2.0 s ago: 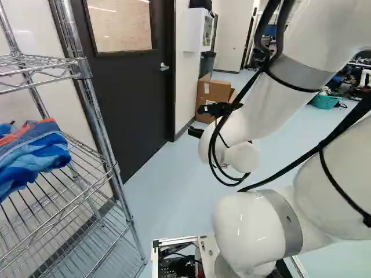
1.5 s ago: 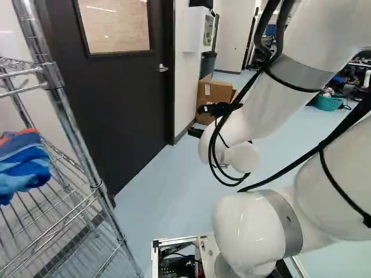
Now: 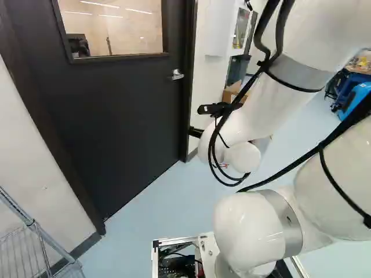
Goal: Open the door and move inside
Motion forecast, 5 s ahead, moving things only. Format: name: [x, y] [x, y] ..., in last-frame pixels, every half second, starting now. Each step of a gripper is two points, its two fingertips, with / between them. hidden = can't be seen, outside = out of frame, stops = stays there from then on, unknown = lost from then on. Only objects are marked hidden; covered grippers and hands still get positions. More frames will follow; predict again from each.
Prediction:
black door with window: [110, 90] [117, 91] [122, 93] [121, 96] [117, 98] stops
robot's right gripper: [192, 126]/[217, 125] [192, 126]/[217, 125] [192, 126]/[217, 125] [192, 126]/[217, 125] [192, 125]/[217, 124] [191, 121]/[216, 120] [191, 112]/[215, 111] [190, 104]/[215, 103] [190, 96]/[215, 96] [187, 90]/[212, 88] [185, 82]/[210, 79]

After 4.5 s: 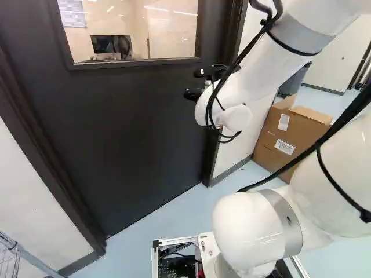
robot's right gripper: [187, 90]/[212, 88] [185, 82]/[210, 79] [182, 77]/[206, 72] [182, 80]/[206, 75] [182, 87]/[205, 82] [182, 93]/[204, 89] [182, 99]/[203, 95] [182, 105]/[203, 101] [182, 113]/[203, 108] [182, 110]/[204, 105] [183, 104]/[205, 99]

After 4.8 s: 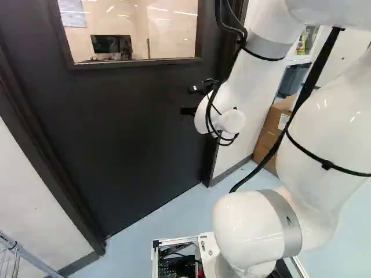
robot's right gripper: [182, 106]/[204, 102] [183, 100]/[205, 96] [183, 94]/[206, 89] [185, 87]/[208, 82] [185, 83]/[208, 77] [186, 88]/[207, 83] [185, 94]/[206, 89] [185, 100]/[205, 95] [184, 105]/[204, 100] [182, 110]/[201, 104] [181, 109]/[199, 104]

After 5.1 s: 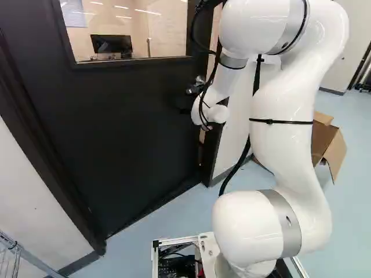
black door with window: [112, 96] [110, 95] [108, 95] [105, 95] [103, 94] [101, 94] [99, 94] [97, 94] stops
robot's right gripper: [181, 108]/[199, 104] [178, 105]/[196, 101] [174, 104]/[191, 99] [169, 102]/[186, 97] [165, 100]/[181, 96] [159, 100]/[175, 95] [153, 99]/[168, 94] [146, 99]/[162, 94] [146, 99]/[162, 94] [149, 102]/[165, 96] [152, 104]/[169, 98]

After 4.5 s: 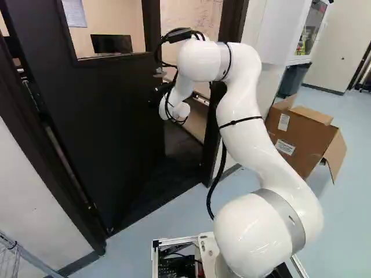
robot's right gripper: [149, 102]/[165, 96] [152, 104]/[169, 98] [155, 106]/[173, 101] [160, 108]/[179, 104] [167, 110]/[187, 107] [172, 114]/[193, 111] [177, 117]/[199, 115] [184, 120]/[207, 118] [190, 123]/[214, 121] stops

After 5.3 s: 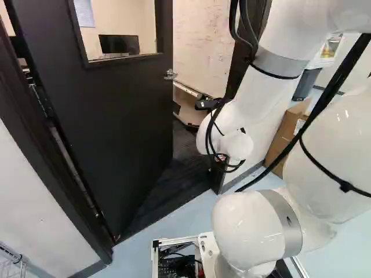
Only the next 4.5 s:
black door with window: [102, 96] [115, 96] [126, 97] [135, 98] [144, 98] stops
robot's right gripper: [190, 123]/[214, 121] [190, 123]/[214, 121] [190, 123]/[214, 121] [190, 123]/[214, 121] [190, 123]/[214, 121] [190, 123]/[214, 121] [188, 122]/[212, 120] [186, 121]/[209, 120] [183, 119]/[206, 119] [179, 116]/[202, 117]

